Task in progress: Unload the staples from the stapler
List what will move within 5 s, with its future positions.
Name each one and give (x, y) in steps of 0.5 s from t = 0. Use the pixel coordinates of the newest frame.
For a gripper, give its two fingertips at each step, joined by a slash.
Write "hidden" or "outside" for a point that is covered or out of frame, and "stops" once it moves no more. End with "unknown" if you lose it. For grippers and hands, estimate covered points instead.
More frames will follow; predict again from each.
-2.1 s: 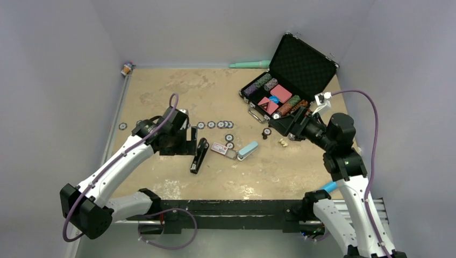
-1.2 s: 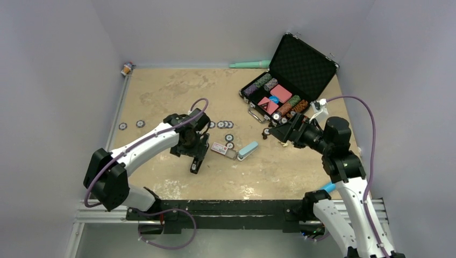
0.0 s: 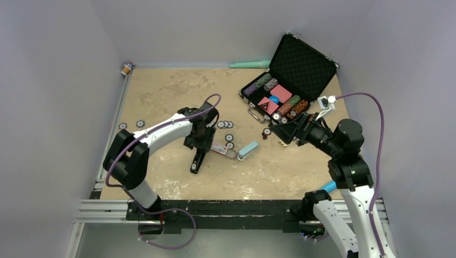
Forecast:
black stapler: (199, 155) (198, 156) (196, 156) (200, 141) (214, 126) (225, 119) (235, 105) (234, 103) (231, 106) (230, 112) (230, 117)
robot's left gripper: (193, 148)/(206, 152) (196, 152)/(202, 154) (193, 153)/(199, 155) (195, 138)/(202, 139) (208, 122)/(214, 122) (219, 115)/(224, 115) (229, 102)/(233, 101) (231, 98)/(235, 98) (202, 102)/(217, 102) (198, 111)/(214, 112) (216, 102)/(224, 106)
robot's right gripper: (271, 126)/(282, 125) (272, 125)/(283, 122) (271, 126)/(283, 122) (268, 122)/(275, 116) (262, 114)/(265, 107) (245, 111)/(246, 105) (233, 117)/(232, 110) (229, 116)/(228, 113) (228, 117)/(230, 115) (227, 129)/(229, 128) (229, 132)/(228, 129)

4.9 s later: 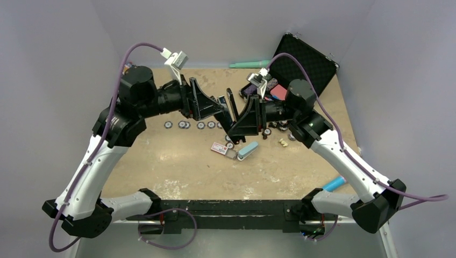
black stapler: (230, 117) (229, 115) (230, 120) (230, 120) (230, 121) (228, 122) (226, 126) (225, 132) (224, 139) (218, 142) (214, 145)
robot's left gripper: (213, 102)/(223, 106) (221, 103)/(224, 105) (222, 106)/(224, 108) (222, 106)/(224, 108) (221, 106)/(223, 108) (218, 108)/(221, 110) (216, 111)/(219, 112) (187, 123)/(203, 125) (186, 139)/(194, 138) (190, 134)/(190, 134) (195, 129)/(195, 129)
robot's right gripper: (228, 132)/(228, 130) (229, 131)/(227, 127) (231, 126)/(228, 119) (230, 122)/(227, 116) (229, 122)/(227, 116) (225, 126)/(223, 120) (223, 128)/(222, 124) (220, 130)/(221, 127) (221, 141)/(227, 141) (218, 140)/(224, 141) (211, 147)/(217, 147)

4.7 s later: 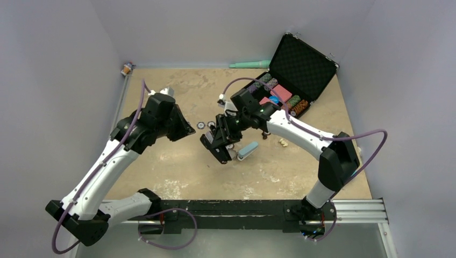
black stapler: (215, 146) (212, 144) (209, 142) (208, 140) (206, 141) (200, 132) (198, 129) (197, 129) (202, 121) (209, 106) (212, 97)
robot's left gripper: (194, 130)/(194, 130) (194, 134)/(194, 134) (198, 130)/(198, 130) (199, 129)/(199, 129) (196, 135)/(196, 135) (189, 162)/(189, 162) (184, 167)/(184, 167) (172, 167)/(191, 162) (171, 154)/(190, 150) (173, 123)/(190, 120) (186, 92)/(189, 91)
robot's right gripper: (213, 146)/(218, 146) (208, 143)/(214, 143) (207, 144)/(213, 144) (205, 141)/(211, 140) (204, 140)/(211, 140) (197, 132)/(203, 133) (193, 129)/(199, 130) (193, 129)/(199, 130) (196, 123)/(202, 124) (207, 104)/(211, 106) (211, 95)/(214, 98)

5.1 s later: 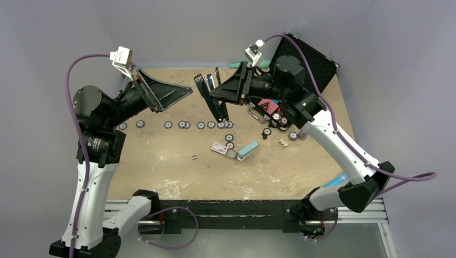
black stapler: (212, 95) (214, 88) (211, 93) (210, 97) (207, 103) (208, 115) (201, 130) (187, 139) (180, 147) (177, 155) (188, 167)
robot's left gripper: (188, 88)/(190, 88) (192, 81)/(194, 79) (210, 80)/(211, 77) (211, 77)/(212, 75) (214, 78)/(214, 77) (210, 88)/(212, 86) (203, 106)/(206, 104) (181, 126)/(187, 122) (167, 151)/(175, 148) (166, 154)/(174, 150) (180, 172)/(186, 166)
robot's right gripper: (211, 93)/(213, 96) (212, 86)/(213, 89) (206, 90)/(206, 93) (206, 95)/(206, 97) (203, 101)/(203, 103) (204, 105)/(206, 107) (216, 110)/(219, 111) (224, 115)/(229, 117) (229, 118)/(235, 120) (227, 118)/(233, 120) (224, 114)/(231, 116)

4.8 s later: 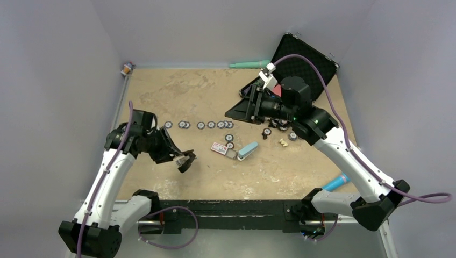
black stapler: (185, 161) (192, 179) (196, 175) (198, 173) (196, 171) (195, 165) (196, 159) (195, 152) (187, 140) (184, 137) (184, 137)
robot's left gripper: (174, 158)/(181, 153) (181, 178)/(188, 172) (183, 175)/(190, 169) (187, 171)/(192, 165) (183, 173)/(189, 166) (183, 166)/(187, 159) (183, 167)/(187, 160) (187, 154)/(188, 146) (178, 143)/(180, 136) (165, 140)/(172, 122) (153, 128)/(163, 109)
robot's right gripper: (226, 114)/(232, 116) (217, 117)/(222, 119) (199, 155)/(199, 155) (201, 163)/(201, 163) (206, 175)/(206, 175) (202, 171)/(202, 171) (202, 140)/(206, 140) (199, 131)/(207, 132) (200, 132)/(208, 132) (200, 132)/(208, 133) (209, 125)/(217, 125)

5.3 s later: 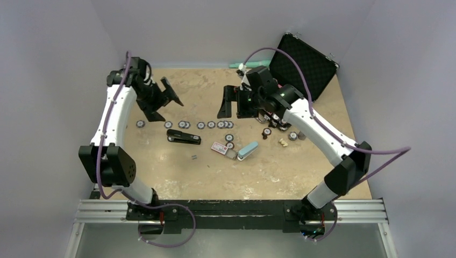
light blue stapler: (247, 150) (247, 150) (247, 150) (247, 150) (247, 150) (247, 150) (248, 151) (252, 152) (247, 146) (233, 143) (225, 134)
robot's left gripper: (166, 119)/(182, 105) (195, 124)/(216, 120) (216, 128)/(235, 132) (235, 141)/(250, 149) (237, 147)/(249, 154) (240, 150)/(249, 155) (240, 154)/(246, 157) (245, 155)/(250, 158) (242, 145)/(248, 147) (224, 148)/(230, 149) (215, 142)/(221, 143)
robot's right gripper: (219, 116)/(238, 116) (241, 113)/(259, 112) (253, 117)/(269, 117) (256, 137)/(266, 138) (256, 138)/(263, 137) (252, 136)/(258, 135) (247, 134)/(254, 133) (243, 133)/(250, 132) (244, 127)/(251, 125) (242, 122)/(249, 119) (225, 120)/(227, 116)

